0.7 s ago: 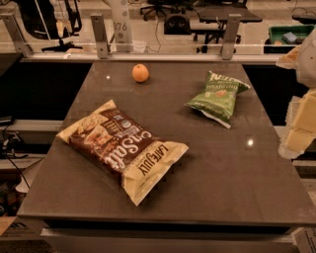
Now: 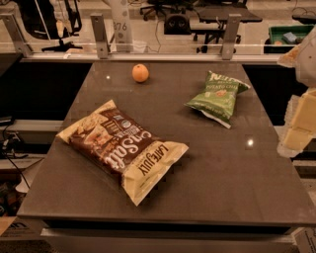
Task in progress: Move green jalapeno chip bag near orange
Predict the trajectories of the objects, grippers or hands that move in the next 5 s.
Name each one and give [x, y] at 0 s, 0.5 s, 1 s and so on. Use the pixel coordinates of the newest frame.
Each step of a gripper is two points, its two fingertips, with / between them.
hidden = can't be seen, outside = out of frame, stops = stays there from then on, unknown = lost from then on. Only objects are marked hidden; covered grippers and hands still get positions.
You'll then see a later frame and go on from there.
green jalapeno chip bag: [218, 98] [218, 98] [218, 98] [218, 98] [218, 98] [218, 98] [218, 98] [218, 98] [217, 98] [216, 98] [213, 94]
robot gripper: [285, 153]/[280, 62] [268, 139]/[276, 61] [251, 125]/[274, 62] [238, 113]/[270, 65] [226, 106]/[265, 71] [213, 103]/[260, 79] [201, 105]/[256, 86] [196, 109]/[248, 91] [200, 111]/[239, 98] [205, 112]/[229, 103] [207, 107]/[222, 101]

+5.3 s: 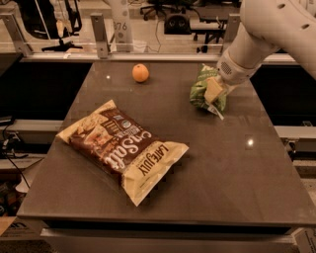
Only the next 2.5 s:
green jalapeno chip bag: [210, 90] [200, 80] [189, 77] [179, 76] [173, 76] [170, 77]
robot gripper: [208, 102]/[218, 97] [199, 92]/[209, 88] [188, 89]/[197, 84] [178, 88]/[187, 83] [173, 88]/[182, 84] [170, 88]/[179, 84]

